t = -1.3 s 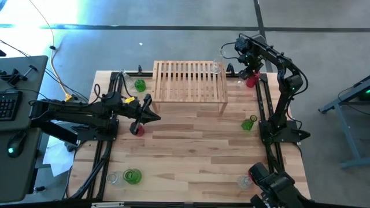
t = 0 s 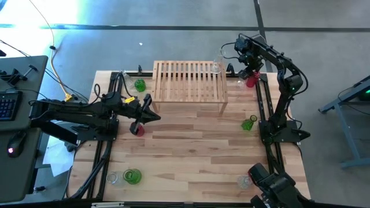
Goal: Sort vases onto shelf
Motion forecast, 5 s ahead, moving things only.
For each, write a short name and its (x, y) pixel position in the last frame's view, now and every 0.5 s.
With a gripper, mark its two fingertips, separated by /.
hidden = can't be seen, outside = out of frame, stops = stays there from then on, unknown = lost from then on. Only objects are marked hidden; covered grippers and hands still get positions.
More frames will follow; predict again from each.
red glass vase: (253, 80) (253, 80) (253, 80) (252, 81) (249, 83) (244, 83) (246, 81) (247, 78) (252, 74) (262, 70) (269, 71)
robot's right gripper: (253, 76)/(257, 73) (253, 77)/(256, 74) (252, 79)/(255, 76) (255, 79)/(255, 79) (251, 80)/(252, 80) (246, 82)/(246, 81) (248, 80)/(248, 80) (252, 76)/(253, 76) (263, 75)/(264, 75) (272, 72)/(272, 72) (285, 80)/(285, 80)

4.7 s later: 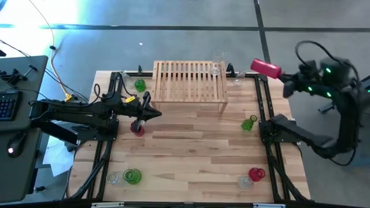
red glass vase: (267, 69) (270, 72) (261, 62) (257, 51) (233, 43) (210, 51) (206, 67) (201, 82) (198, 83) stops
robot's left gripper: (162, 114)/(162, 114) (162, 114)/(162, 114) (162, 113)/(162, 113) (162, 107)/(162, 107) (162, 105)/(162, 105) (163, 105)/(162, 106) (163, 106)/(163, 106) stops
robot's right gripper: (279, 76)/(279, 76) (281, 78)/(281, 78) (275, 66)/(275, 66) (271, 55)/(271, 55) (247, 44)/(247, 44) (216, 56)/(216, 56) (209, 76)/(209, 76) (210, 79)/(210, 79) (208, 81)/(208, 80) (207, 81)/(207, 79) (204, 80)/(203, 77)

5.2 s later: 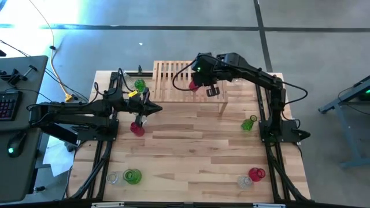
red glass vase: (195, 83) (192, 82) (191, 81) (191, 81) (191, 81) (191, 81) (192, 79) (197, 71) (199, 66) stops
robot's left gripper: (163, 108)/(163, 109) (163, 108)/(163, 109) (166, 107)/(166, 107) (166, 102)/(166, 102) (164, 92)/(164, 93) stops
robot's right gripper: (203, 79)/(202, 75) (199, 76)/(198, 72) (203, 79)/(203, 79) (196, 84)/(196, 83) (193, 79)/(199, 70) (186, 77)/(193, 69) (189, 73)/(192, 70) (196, 59)/(200, 57) (195, 57)/(199, 56) (197, 55)/(202, 54) (197, 56)/(203, 54)

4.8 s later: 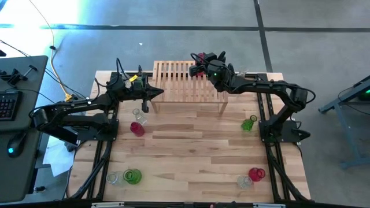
robot's left gripper: (164, 91)/(164, 91) (164, 91)/(164, 91) (164, 91)/(164, 91) (164, 91)/(164, 91) (164, 93)/(164, 93) (161, 119)/(161, 119) (159, 136)/(159, 136) (146, 156)/(145, 157) (136, 169)/(135, 175) (131, 170)/(131, 176) (132, 171)/(132, 172)
robot's right gripper: (197, 56)/(202, 54) (196, 56)/(204, 54) (196, 57)/(203, 54) (197, 59)/(205, 55) (193, 86)/(194, 84) (189, 109)/(189, 109) (188, 131)/(188, 130) (190, 143)/(190, 139) (192, 148)/(191, 144) stops

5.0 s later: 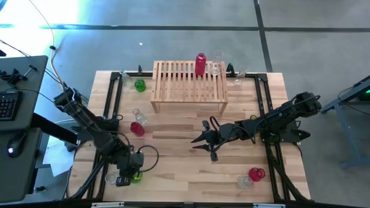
green glass vase: (134, 175) (161, 150) (170, 134) (173, 131) (174, 131) (174, 131) (174, 131) (175, 131) (178, 129) (182, 128) (180, 120)
robot's left gripper: (132, 171)/(132, 172) (157, 146)/(157, 147) (167, 127)/(167, 127) (171, 123)/(172, 125) (173, 121)/(174, 124) (171, 128)/(171, 131) (169, 135)/(169, 137) (171, 127)/(174, 135) (176, 122)/(180, 130) (183, 122)/(185, 128) (182, 115)/(183, 121)
robot's right gripper: (192, 148)/(192, 144) (193, 147)/(192, 143) (194, 135)/(193, 131) stops

